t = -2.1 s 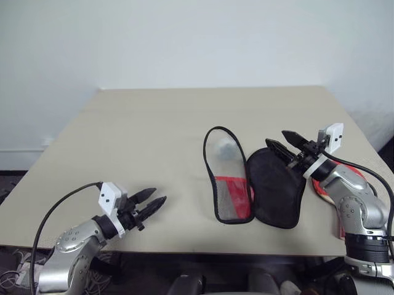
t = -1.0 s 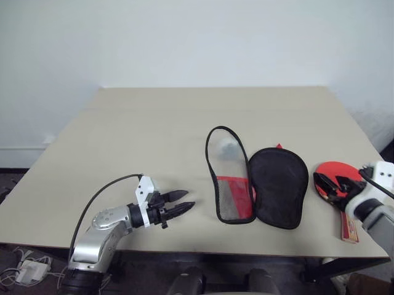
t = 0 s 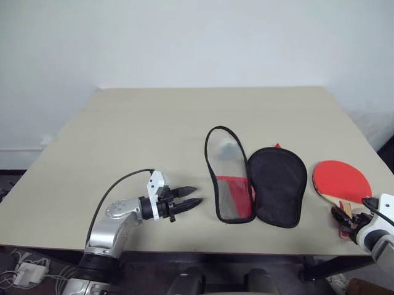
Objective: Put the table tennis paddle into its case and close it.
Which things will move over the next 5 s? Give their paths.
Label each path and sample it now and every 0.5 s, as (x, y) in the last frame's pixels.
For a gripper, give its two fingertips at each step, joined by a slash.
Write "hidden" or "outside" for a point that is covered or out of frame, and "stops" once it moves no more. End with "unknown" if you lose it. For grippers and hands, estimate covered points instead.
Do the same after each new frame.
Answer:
red table tennis paddle: (344, 191) (332, 186) (309, 166) (288, 158) (278, 175) (274, 175) (274, 175) (274, 175) (274, 175) (276, 176) (278, 176)
red and black paddle case: (256, 181) (251, 180) (251, 180) (251, 180) (251, 180) (251, 180) (258, 180) (267, 180) (274, 182) (275, 185) (277, 185)
left gripper: (197, 189)/(203, 199) (195, 190)/(202, 200) (194, 190)/(201, 201) (192, 191)/(199, 201) (189, 194)/(195, 203) (189, 193)/(195, 203) (205, 189)/(211, 199) (226, 184)/(232, 195) (244, 182)/(252, 193) (254, 194)/(262, 201) (261, 195)/(266, 199)
right gripper: (332, 207)/(354, 214) (328, 205)/(342, 207) (306, 186)/(318, 187) (284, 179)/(297, 178) (275, 194)/(288, 194) (270, 193)/(283, 192) (285, 173)/(305, 175) (309, 151)/(331, 155) (325, 134)/(348, 140) (313, 140)/(336, 144) (318, 145)/(342, 151)

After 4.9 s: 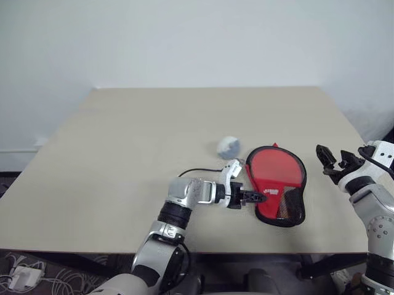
red table tennis paddle: (278, 176) (278, 177) (257, 190) (259, 210) (259, 209) (255, 208) stops
red and black paddle case: (277, 185) (278, 186) (257, 200) (260, 223) (262, 222) (256, 221) stops
blue and white plush zipper charm: (228, 147) (231, 148) (227, 152) (221, 170) (222, 168) (223, 167) stops
left gripper: (262, 194)/(267, 199) (259, 197)/(263, 201) (232, 205)/(235, 210) (238, 235)/(241, 240) (241, 233)/(244, 238) (235, 231)/(238, 235) (234, 230)/(236, 234) (229, 222)/(234, 229) (224, 213)/(232, 222) (218, 203)/(229, 214) (233, 194)/(243, 216)
right gripper: (317, 144)/(341, 150) (323, 146)/(347, 153) (319, 146)/(344, 153) (319, 147)/(344, 152) (314, 149)/(339, 154) (313, 149)/(337, 152) (313, 149)/(337, 152) (311, 148)/(335, 151) (308, 147)/(332, 150) (306, 146)/(329, 148) (297, 141)/(320, 142)

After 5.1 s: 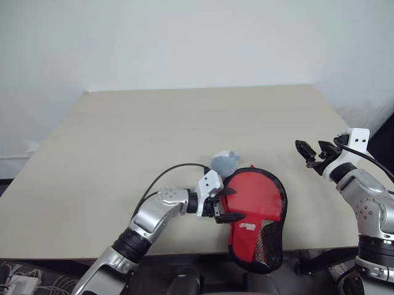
blue and white plush zipper charm: (225, 164) (225, 164) (225, 165) (227, 166) (235, 156) (254, 147) (298, 164) (320, 195) (311, 217) (306, 242) (306, 266)
right gripper: (295, 140)/(318, 141) (271, 143)/(292, 141) (217, 157)/(233, 150) (220, 170)/(234, 162) (233, 158)/(238, 151) (256, 151)/(257, 143) (303, 170)/(303, 162) (326, 198)/(327, 193) (313, 219)/(321, 216) (308, 248)/(317, 242) (309, 272)/(319, 267)

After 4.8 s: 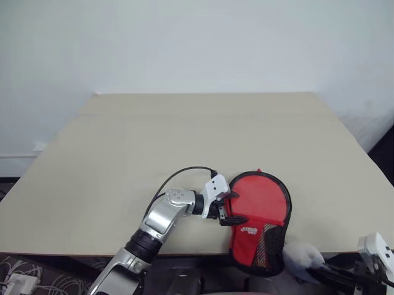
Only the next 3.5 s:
blue and white plush zipper charm: (304, 262) (308, 272) (288, 232) (280, 227) (280, 229) stops
left gripper: (239, 196)/(248, 220) (238, 196)/(247, 220) (238, 196)/(248, 219) (236, 196)/(246, 219) (234, 192)/(245, 215) (228, 188)/(239, 210) (207, 180)/(216, 200) (185, 172)/(193, 191)
right gripper: (306, 270)/(316, 263) (314, 276)/(324, 272) (292, 229)/(301, 226) (268, 224)/(288, 216) (268, 204)/(283, 199) (271, 187)/(284, 184) (282, 172)/(293, 166) (294, 157)/(302, 147)

